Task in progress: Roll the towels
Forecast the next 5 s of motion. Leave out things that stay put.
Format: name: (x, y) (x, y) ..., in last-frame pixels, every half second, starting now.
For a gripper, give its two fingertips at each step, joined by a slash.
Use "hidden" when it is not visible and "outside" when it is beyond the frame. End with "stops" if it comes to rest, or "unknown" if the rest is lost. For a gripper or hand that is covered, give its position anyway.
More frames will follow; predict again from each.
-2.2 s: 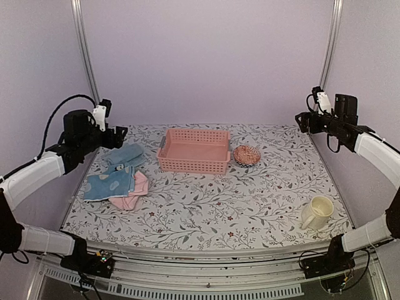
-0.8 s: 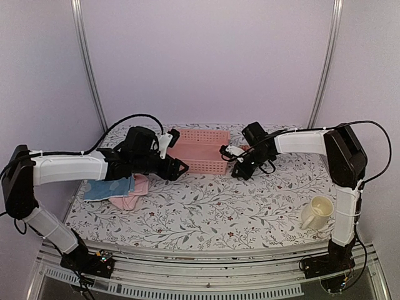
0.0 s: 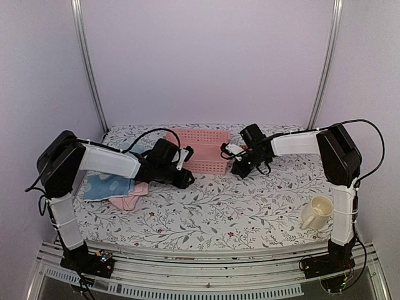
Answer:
pink plastic basket: (194, 151) (196, 142) (197, 132) stops
pink towel: (129, 191) (129, 191) (129, 191) (127, 193) (125, 193) (132, 169) (130, 148) (125, 150) (124, 151) (131, 143) (166, 161)
blue polka-dot towel: (110, 184) (110, 184) (110, 184) (108, 185) (104, 185) (106, 177) (107, 170) (107, 174) stops
robot's left gripper: (186, 178)/(194, 181) (198, 166)/(206, 168) (187, 156)/(197, 158) (137, 155)/(151, 155) (122, 180)/(132, 180) (119, 147)/(120, 147) (111, 128)/(113, 128) (101, 141)/(113, 141) (121, 137)/(130, 137) (130, 129)/(130, 129) (193, 111)/(193, 111)
robot's right gripper: (233, 172)/(233, 172) (233, 172)/(233, 172) (232, 170)/(233, 169) (229, 165)/(234, 158) (229, 173)/(233, 165) (227, 177)/(231, 170) (214, 182)/(217, 174) (211, 184)/(214, 176) (214, 188)/(218, 180) (216, 188)/(219, 180) (244, 147)/(249, 140)

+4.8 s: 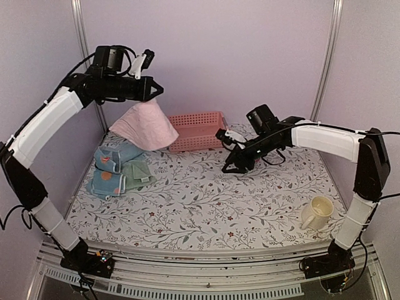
pink towel: (145, 126) (210, 233) (211, 234) (211, 234) (212, 217) (214, 171) (217, 177) (219, 194) stops
robot's left gripper: (162, 92)/(162, 92) (209, 202)/(216, 207) (167, 198)/(176, 199) (184, 213)/(190, 214) (184, 211)/(184, 211) (162, 145)/(162, 145) (170, 213)/(173, 215) (144, 178)/(154, 180) (142, 183)/(150, 183) (148, 183)/(154, 183) (151, 182)/(151, 182)
robot's right gripper: (224, 171)/(227, 163) (259, 160)/(264, 152) (242, 206)/(244, 199) (234, 225)/(235, 219) (236, 222)/(236, 222) (274, 147)/(274, 147) (292, 218)/(292, 208) (284, 175)/(288, 169) (278, 174)/(283, 171) (274, 175)/(280, 172) (274, 175)/(278, 173)

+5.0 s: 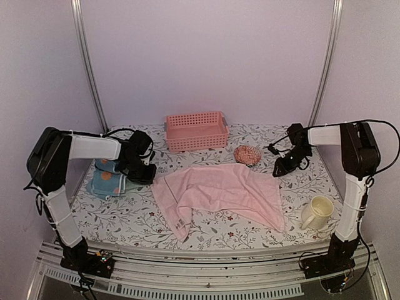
pink towel: (219, 194) (222, 194) (227, 193) (224, 189) (221, 184) (217, 166) (215, 157) (227, 197) (222, 204) (223, 201) (223, 201)
robot's left gripper: (151, 182)/(151, 182) (144, 165)/(145, 165) (150, 177)/(157, 177) (154, 179)/(162, 179) (158, 176)/(159, 176) (138, 127)/(138, 127) (118, 138)/(119, 138) (141, 167)/(142, 167) (150, 174)/(150, 174) (147, 173)/(154, 174) (160, 198)/(162, 198)
robot's right gripper: (274, 175)/(278, 173) (286, 158)/(287, 158) (293, 155)/(294, 155) (293, 158)/(293, 158) (292, 159)/(293, 158) (304, 125)/(304, 125) (325, 123)/(325, 122) (306, 142)/(306, 142) (287, 156)/(287, 155) (284, 158)/(288, 156) (288, 175)/(291, 171)

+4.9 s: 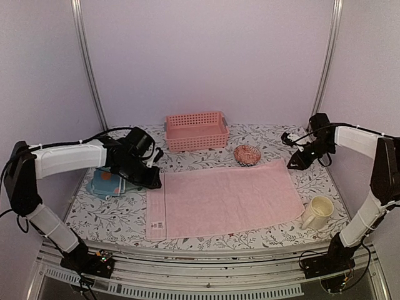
pink towel: (223, 201) (223, 201) (219, 205) (217, 208) (217, 208) (217, 208) (217, 208) (217, 207) (217, 201) (216, 196) (217, 193)
robot's left gripper: (157, 187)/(161, 187) (158, 234)/(158, 234) (151, 248)/(151, 248) (148, 209)/(159, 210) (137, 187)/(151, 183) (138, 185)/(148, 182) (139, 189)/(145, 187) (144, 185)/(144, 185) (143, 174)/(143, 174) (141, 166)/(141, 166) (139, 169)/(139, 169)
robot's right gripper: (288, 167)/(292, 163) (289, 190)/(291, 187) (286, 187)/(288, 183) (285, 158)/(289, 155) (276, 162)/(280, 160) (274, 164)/(275, 164) (274, 165)/(274, 165) (275, 163)/(275, 163) (279, 151)/(279, 151) (282, 152)/(283, 152) (283, 144)/(283, 144)

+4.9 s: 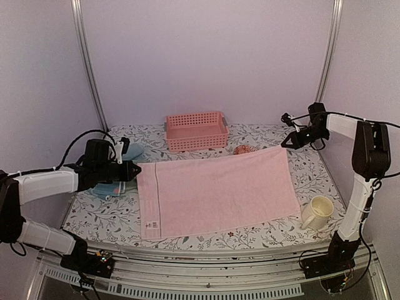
pink towel: (217, 193) (215, 199) (213, 203) (213, 205) (214, 208) (214, 211) (215, 211) (216, 212) (217, 212) (217, 212) (220, 208)
robot's left gripper: (140, 170)/(140, 170) (138, 173)/(138, 173) (135, 185)/(135, 185) (136, 179)/(137, 179) (134, 195)/(135, 195) (129, 194)/(134, 193) (135, 195)/(140, 193) (151, 208)/(153, 206) (136, 200)/(143, 198) (137, 207)/(143, 206) (141, 207)/(141, 207)
robot's right gripper: (283, 145)/(283, 145) (282, 157)/(282, 157) (289, 165)/(289, 165) (293, 171)/(293, 171) (294, 181)/(294, 180) (297, 194)/(297, 190) (291, 175)/(293, 173) (283, 182)/(286, 179) (284, 185)/(287, 182) (283, 183)/(286, 180) (285, 175)/(285, 174)

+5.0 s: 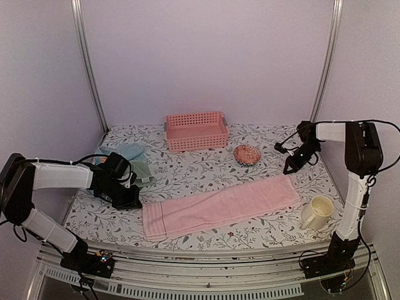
pink towel: (221, 208) (224, 202) (224, 202) (224, 202) (224, 202) (225, 202) (245, 192) (240, 193) (232, 197) (228, 199) (224, 200)
robot's left gripper: (141, 207)/(141, 207) (145, 200)/(146, 199) (167, 204)/(168, 204) (164, 220)/(165, 220) (153, 180)/(166, 181) (146, 176)/(158, 177) (143, 178)/(155, 179) (144, 180)/(156, 181) (148, 187)/(159, 188) (153, 196)/(162, 196) (158, 206)/(165, 206)
robot's right gripper: (285, 172)/(285, 172) (280, 160)/(284, 158) (285, 172)/(289, 170) (290, 174)/(295, 173) (284, 175)/(291, 172) (287, 174)/(290, 172) (303, 164)/(303, 164) (286, 166)/(287, 165) (255, 181)/(256, 181) (227, 181)/(227, 181) (201, 195)/(202, 195)

